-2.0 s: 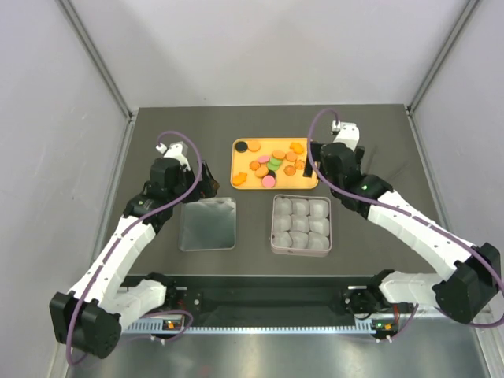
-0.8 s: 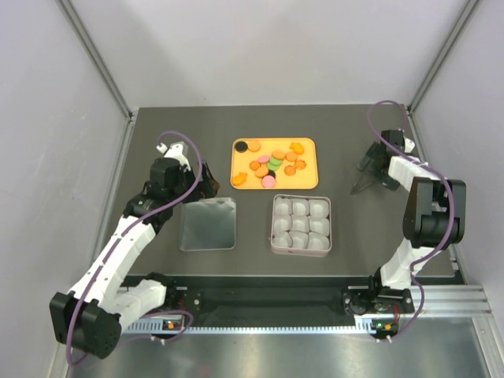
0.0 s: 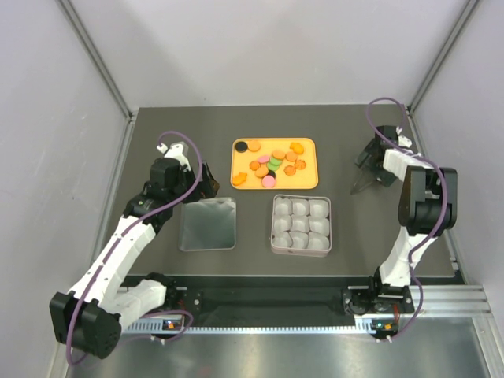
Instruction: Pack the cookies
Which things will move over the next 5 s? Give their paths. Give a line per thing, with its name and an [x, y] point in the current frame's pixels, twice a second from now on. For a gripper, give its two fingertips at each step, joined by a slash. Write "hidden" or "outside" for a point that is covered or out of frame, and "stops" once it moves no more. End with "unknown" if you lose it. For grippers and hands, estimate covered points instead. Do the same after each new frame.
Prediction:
metal tongs: [373, 173] [372, 173] [371, 153] [339, 162] [309, 173] [291, 181] [280, 186] [278, 188] [279, 192] [282, 187] [286, 180]
pink round cookie: [269, 182] [269, 182] [269, 182] [269, 182] [269, 182] [269, 182] [269, 182] [269, 182] [269, 182] [271, 178] [275, 170]
robot's right gripper: [361, 168]/[381, 182] [365, 167]/[378, 175] [357, 154]/[368, 159] [330, 163]/[343, 165] [300, 182]/[312, 181] [282, 185]/[293, 182] [275, 190]/[287, 186] [275, 193]/[287, 189] [275, 195]/[286, 191] [279, 191]/[288, 188] [283, 181]/[292, 179]

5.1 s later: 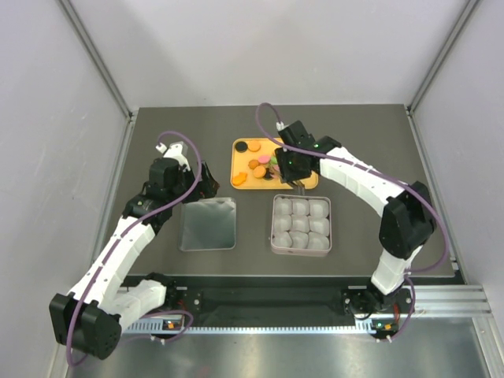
metal tongs: [287, 178] [294, 171] [303, 193] [305, 207] [303, 211] [297, 197] [288, 170] [288, 163] [287, 166] [282, 167] [280, 168]
pink round cookie: [276, 169] [280, 161] [285, 184] [286, 199] [283, 207] stops
robot's right gripper: [283, 180]/[293, 178] [290, 175]/[299, 173] [302, 198]/[312, 195] [301, 212]/[310, 210] [299, 214]/[311, 211] [296, 200]/[307, 197] [285, 176]/[296, 174] [286, 167]/[295, 165] [284, 169]/[293, 166] [279, 174]/[288, 170] [279, 173]/[288, 168]

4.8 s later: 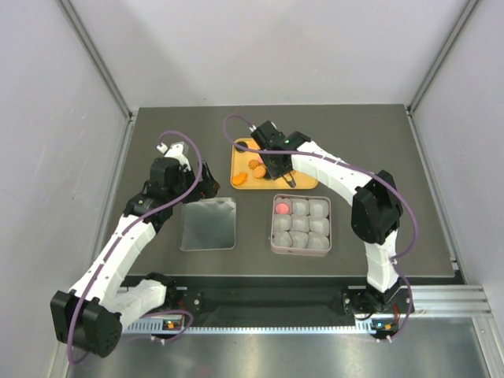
metal tongs: [280, 168] [280, 168] [279, 164] [281, 162] [290, 167] [301, 174] [316, 193] [320, 208] [320, 213] [319, 212] [315, 198]
green round cookie: hidden hidden hidden hidden [280, 161] [285, 166] [295, 186] [297, 202] [298, 208] stops
robot's right gripper: [279, 174]/[288, 169] [280, 174]/[287, 169] [280, 168]/[285, 165] [280, 165]/[285, 162] [284, 171]/[289, 168] [302, 173]/[307, 171] [315, 198]/[321, 196] [320, 214]/[325, 212] [317, 216]/[322, 214] [317, 218]/[326, 215] [313, 201]/[325, 197]

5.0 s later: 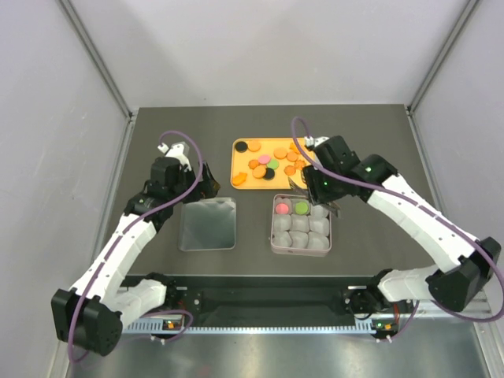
metal tongs: [313, 195] [283, 178] [270, 172] [267, 176] [268, 177] [270, 172] [289, 178] [324, 200] [331, 211] [333, 218] [334, 219]
orange round cookie: [259, 172] [259, 172] [259, 172] hidden hidden hidden [277, 166] [310, 183] [318, 196] [320, 204] [320, 205]
robot's right gripper: [311, 199]/[323, 195] [278, 181]/[290, 176] [264, 177]/[278, 170] [264, 184]/[276, 177] [265, 185]/[275, 179] [268, 179]/[276, 174] [289, 172]/[298, 169] [325, 202]/[334, 199] [330, 218]/[340, 215] [331, 221]/[341, 219] [331, 223]/[342, 219]

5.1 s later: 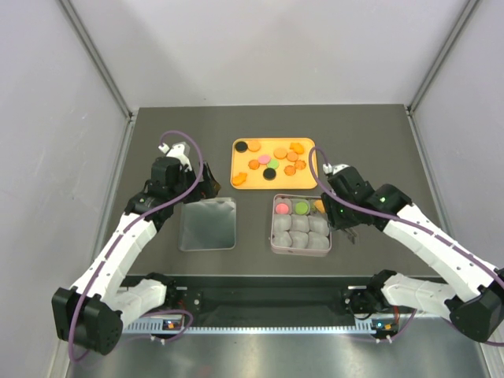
metal tongs: [334, 220] [330, 217] [296, 186] [282, 180] [281, 179] [282, 177] [290, 171] [301, 178] [313, 214] [309, 226] [306, 220]
black round cookie: [269, 174] [269, 174] [269, 174] [269, 174] [270, 173] [272, 170] [277, 159] [285, 166] [292, 201] [285, 216] [283, 221]
robot's right gripper: [331, 223]/[343, 220] [327, 219]/[340, 215] [286, 187]/[299, 183] [279, 188]/[292, 184] [276, 185]/[289, 182] [280, 183]/[289, 181] [286, 170]/[295, 168] [301, 183]/[310, 181] [311, 219]/[319, 217] [304, 232]/[312, 229] [302, 234]/[313, 229]

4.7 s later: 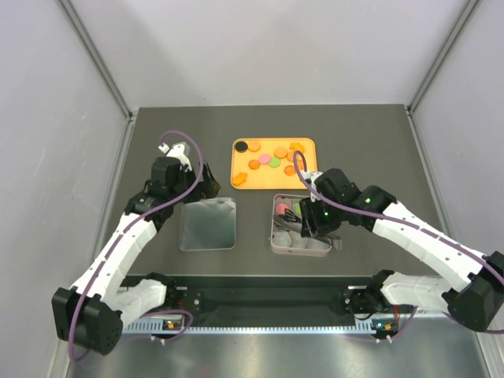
metal tongs: [308, 229] [304, 211] [301, 189] [302, 181] [302, 180] [301, 176] [301, 172] [301, 172] [309, 175] [317, 197] [320, 220]
orange swirl cookie: [290, 170] [290, 170] [290, 170] [290, 170] [290, 170] [290, 167] [290, 164] [290, 164] [294, 163] [299, 184] [300, 208]
robot's right gripper: [303, 234]/[312, 230] [303, 233]/[314, 228] [298, 188]/[310, 184] [299, 186]/[310, 184] [299, 183]/[309, 181] [298, 185]/[307, 183] [299, 176]/[307, 175] [299, 176]/[307, 175] [305, 175]/[314, 174] [315, 201]/[324, 199] [316, 227]/[325, 224]

